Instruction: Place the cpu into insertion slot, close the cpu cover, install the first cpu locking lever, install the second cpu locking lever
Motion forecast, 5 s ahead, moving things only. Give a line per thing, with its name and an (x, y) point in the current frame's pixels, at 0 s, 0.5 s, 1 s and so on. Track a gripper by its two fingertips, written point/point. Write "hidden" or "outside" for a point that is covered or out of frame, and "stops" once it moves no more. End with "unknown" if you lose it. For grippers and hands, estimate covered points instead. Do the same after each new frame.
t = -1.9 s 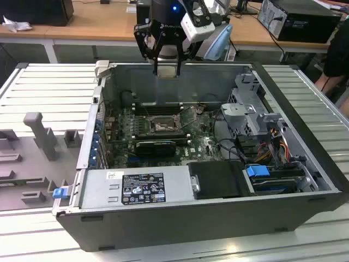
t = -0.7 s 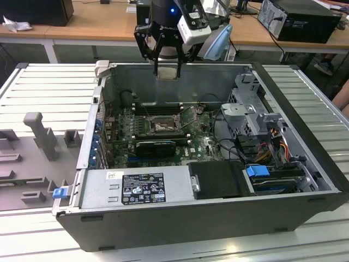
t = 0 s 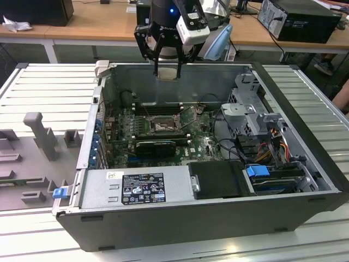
gripper: (177, 77)/(158, 75) (177, 78)/(158, 75) (177, 79)/(159, 76) (177, 79)/(159, 76) (178, 80)/(159, 76) (178, 80)/(160, 76) (178, 81)/(161, 76) (178, 82)/(161, 76) (178, 83)/(162, 76) stops

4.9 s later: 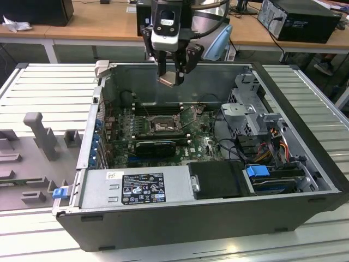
square silver CPU: (170, 79) (170, 79) (170, 80) (170, 82) (170, 83) (170, 84) (170, 85) stops
gripper: (178, 85)/(163, 77) (178, 86)/(164, 77) (178, 87)/(165, 78) (178, 89)/(165, 80) (177, 90)/(165, 81) (177, 91)/(165, 82) (177, 91)/(165, 82) stops

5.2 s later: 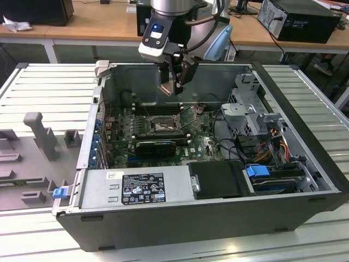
square silver CPU: (170, 87) (170, 88) (170, 89) (170, 90) (170, 91) (170, 93) (170, 95) (170, 97) (170, 99) (170, 100) (170, 102)
gripper: (177, 94)/(166, 85) (177, 95)/(166, 86) (177, 96)/(166, 86) (177, 96)/(166, 87) (176, 97)/(166, 87) (176, 99)/(166, 89) (175, 102)/(167, 91) (174, 103)/(167, 93) (173, 105)/(167, 94) (172, 108)/(168, 96) (171, 110)/(168, 98)

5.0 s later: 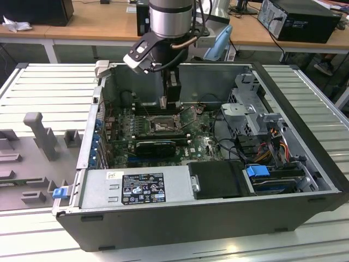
square silver CPU: (170, 102) (170, 106) (169, 109) (169, 111) (168, 113) (167, 115) (166, 117) (165, 120) stops
gripper: (171, 110)/(168, 98) (170, 112)/(168, 100) (170, 116)/(168, 104) (169, 119)/(167, 108) (169, 122)/(167, 111) (167, 124)/(165, 113) (165, 126)/(164, 115) (165, 128)/(163, 117) stops

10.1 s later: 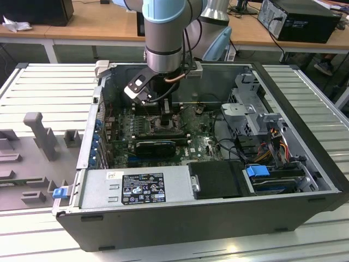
gripper: (165, 127)/(164, 120) (165, 124)/(164, 122) (165, 123)/(164, 122) (165, 124)/(164, 121) (165, 125)/(164, 120) (165, 122)/(165, 122) (165, 122)/(165, 121) (165, 120)/(165, 120) (167, 121)/(167, 120) stops

